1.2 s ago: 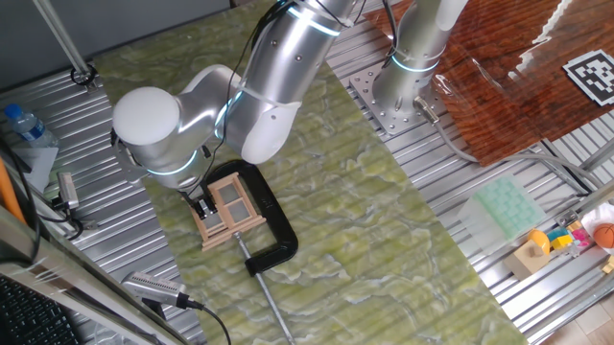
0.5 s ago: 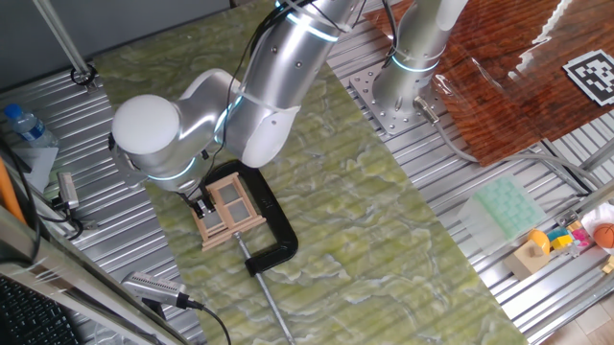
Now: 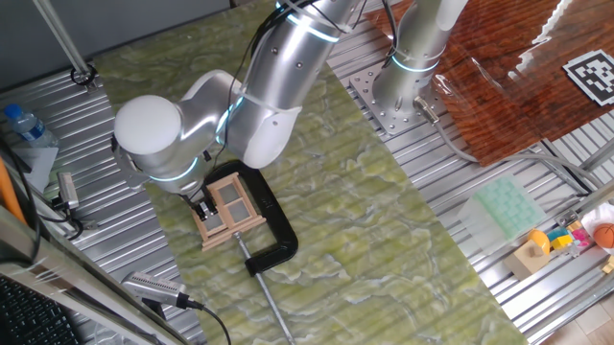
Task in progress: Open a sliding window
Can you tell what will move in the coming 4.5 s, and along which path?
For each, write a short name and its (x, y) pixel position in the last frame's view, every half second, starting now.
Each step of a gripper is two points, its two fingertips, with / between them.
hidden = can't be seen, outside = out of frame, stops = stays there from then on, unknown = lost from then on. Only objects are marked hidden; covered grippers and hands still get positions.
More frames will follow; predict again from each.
gripper: (206, 207)/(206, 207) (207, 209)/(207, 209) (208, 210)/(208, 210) (207, 210)/(207, 210) (203, 203)/(203, 203) (199, 190)/(199, 190) (196, 180)/(196, 180) stops

